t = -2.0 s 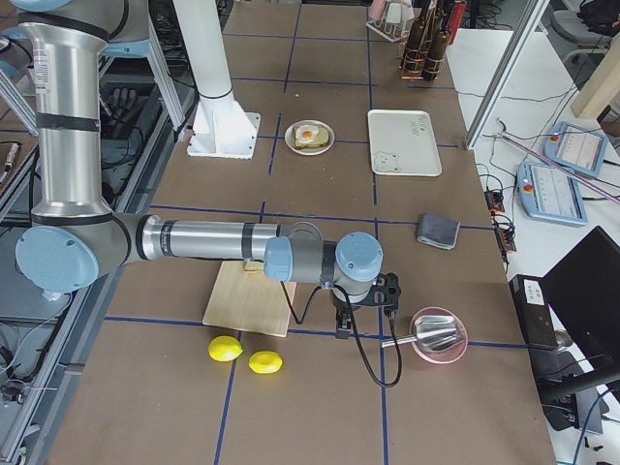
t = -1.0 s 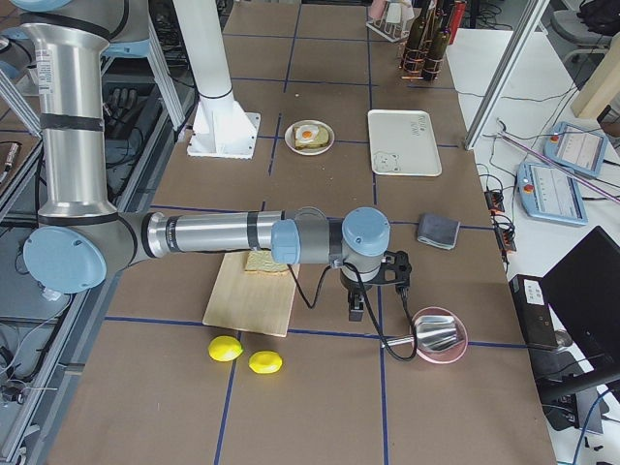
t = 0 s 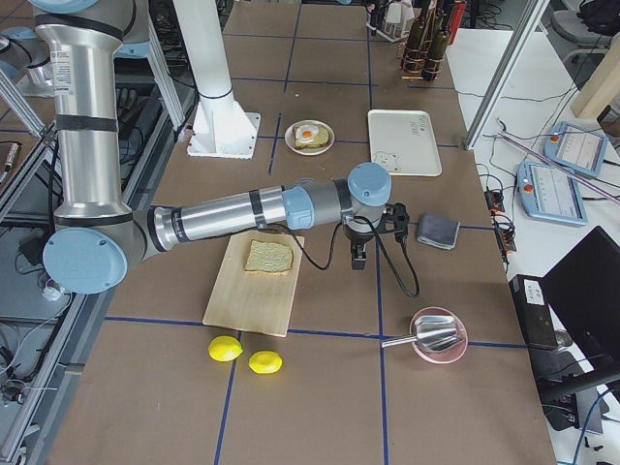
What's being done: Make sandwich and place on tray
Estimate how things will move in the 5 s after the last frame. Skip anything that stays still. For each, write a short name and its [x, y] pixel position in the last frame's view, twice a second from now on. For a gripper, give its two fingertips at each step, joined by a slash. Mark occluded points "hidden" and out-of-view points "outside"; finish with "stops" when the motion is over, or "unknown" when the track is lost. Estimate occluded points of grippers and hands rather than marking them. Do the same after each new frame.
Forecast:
plain bread slice: [269, 258] [269, 258] [269, 258] [269, 258] [269, 258] [269, 258] [269, 258] [275, 248] [291, 222] [307, 197] [331, 148]
robot's left gripper: [377, 31]/[372, 37] [373, 44]/[371, 50] [368, 48]/[367, 54] stops
robot's right gripper: [354, 232]/[356, 263] [325, 239]/[323, 269] [288, 250]/[285, 277] [272, 253]/[270, 279] [268, 260]/[265, 284] [267, 264]/[266, 280] [267, 267]/[266, 276] [268, 266]/[267, 270] [275, 243]/[275, 246] [299, 206]/[299, 208] [328, 156]/[328, 158]

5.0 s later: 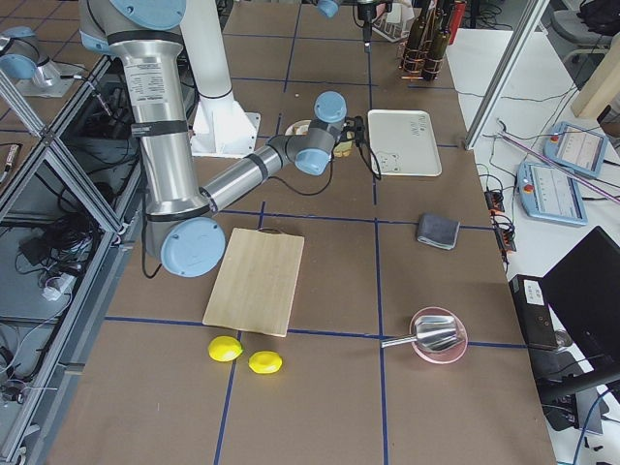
plain bread slice: [333, 144] [325, 137] [316, 130] [314, 131] [312, 131] [312, 132] [312, 132] [312, 132] [312, 132] [314, 131] [320, 127]
robot's left gripper: [367, 49]/[366, 54] [367, 49]/[366, 54] [367, 49]/[366, 54] [367, 49]/[366, 54] [367, 50]/[366, 56] [357, 66]/[358, 72] [333, 94]/[334, 101] [316, 111]/[316, 116] [309, 120]/[309, 124] [307, 124]/[307, 127] [307, 125]/[307, 125]
robot's right gripper: [328, 152]/[328, 154] [321, 132]/[321, 133] [315, 135]/[315, 137] [312, 136]/[313, 138] [317, 130]/[318, 142] [337, 130]/[336, 150] [353, 151]/[354, 171] [365, 176]/[370, 197] [371, 190]/[378, 212] [372, 192]/[379, 215] [372, 196]/[379, 219]

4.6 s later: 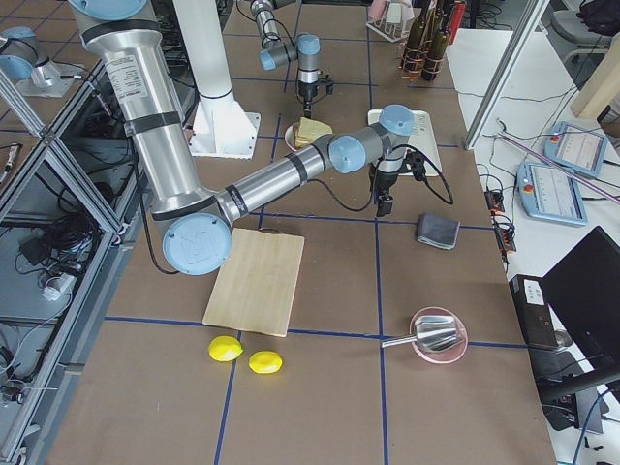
plain bread slice: [314, 131] [322, 127] [330, 122] [350, 122] [376, 125] [402, 127] [408, 128] stops
white plate with bread and egg: [309, 138] [317, 133] [324, 129] [345, 129] [371, 131] [397, 133] [403, 135] stops
robot's left gripper: [307, 124]/[307, 127] [307, 125]/[307, 125] [318, 118]/[318, 119] [341, 109]/[342, 109] [363, 117]/[364, 117] [377, 125]/[378, 125] [383, 128]/[384, 128] [377, 115]/[386, 116] [365, 85]/[375, 88] [361, 61]/[364, 69] [364, 36]/[361, 46]
robot's right gripper: [373, 192]/[379, 215] [372, 198]/[380, 221] [373, 213]/[382, 238] [366, 250]/[377, 276] [359, 278]/[370, 308] [358, 282]/[369, 312] [358, 283]/[368, 313] [360, 282]/[369, 312] [359, 286]/[366, 317] [342, 302]/[344, 337] [346, 304]/[346, 340]

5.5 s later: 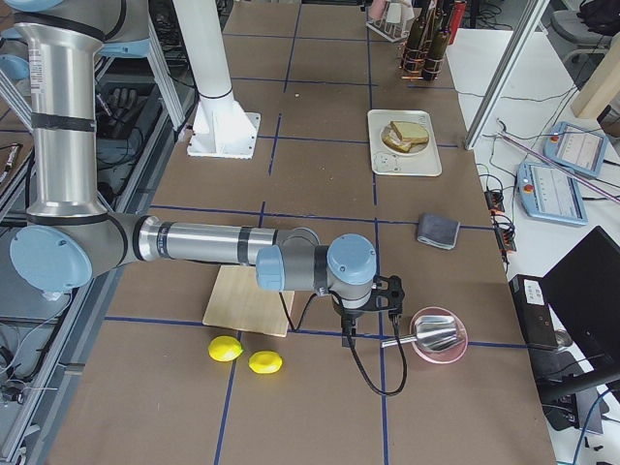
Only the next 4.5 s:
robot's left gripper: [367, 2]/[361, 13] outside/[357, 1] outside/[354, 5] outside outside stops

